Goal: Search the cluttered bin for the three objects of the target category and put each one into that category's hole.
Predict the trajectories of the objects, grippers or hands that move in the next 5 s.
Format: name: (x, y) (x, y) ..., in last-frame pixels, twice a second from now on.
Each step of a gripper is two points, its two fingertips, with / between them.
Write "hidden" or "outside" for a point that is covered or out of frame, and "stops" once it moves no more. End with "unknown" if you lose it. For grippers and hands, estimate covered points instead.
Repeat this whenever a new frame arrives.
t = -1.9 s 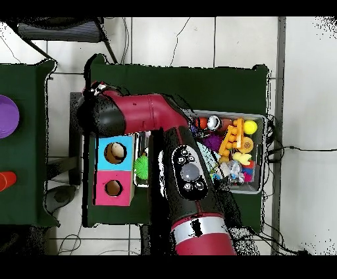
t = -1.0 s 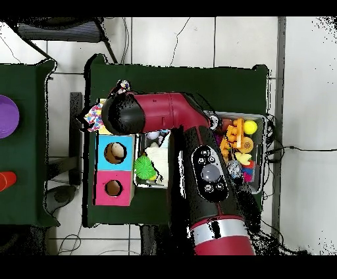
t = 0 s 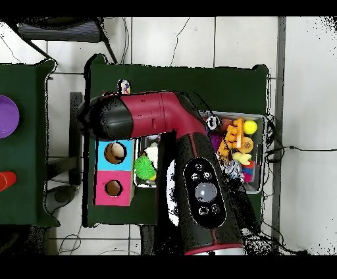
multicolored polka-dot cloth: (107, 111) (107, 111) (107, 111) (108, 110) (111, 110) (113, 111) (113, 110) (112, 110) (110, 114) (111, 118) (112, 119)
gripper: (126, 103)/(129, 104) (124, 107)/(124, 107) (115, 107)/(115, 107) (112, 115)/(112, 115) (121, 120)/(121, 120) (126, 119)/(126, 119) (125, 116)/(125, 116) (123, 114)/(123, 114) (117, 123)/(117, 123) stops

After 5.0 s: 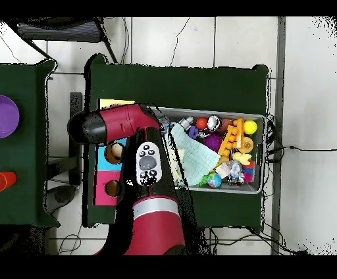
gripper: (120, 122)/(120, 122) (120, 122)/(120, 122) (122, 120)/(122, 120) (125, 114)/(125, 114) (123, 114)/(123, 114) (124, 129)/(124, 129) (122, 110)/(122, 110) (116, 83)/(116, 83) (116, 90)/(116, 90) (118, 94)/(118, 94) (121, 92)/(121, 92)

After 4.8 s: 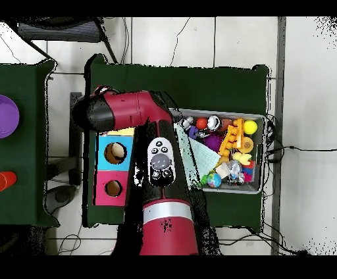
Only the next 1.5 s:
gripper: (120, 93)/(120, 93) (121, 94)/(121, 94) (123, 104)/(123, 104) (122, 111)/(122, 111)

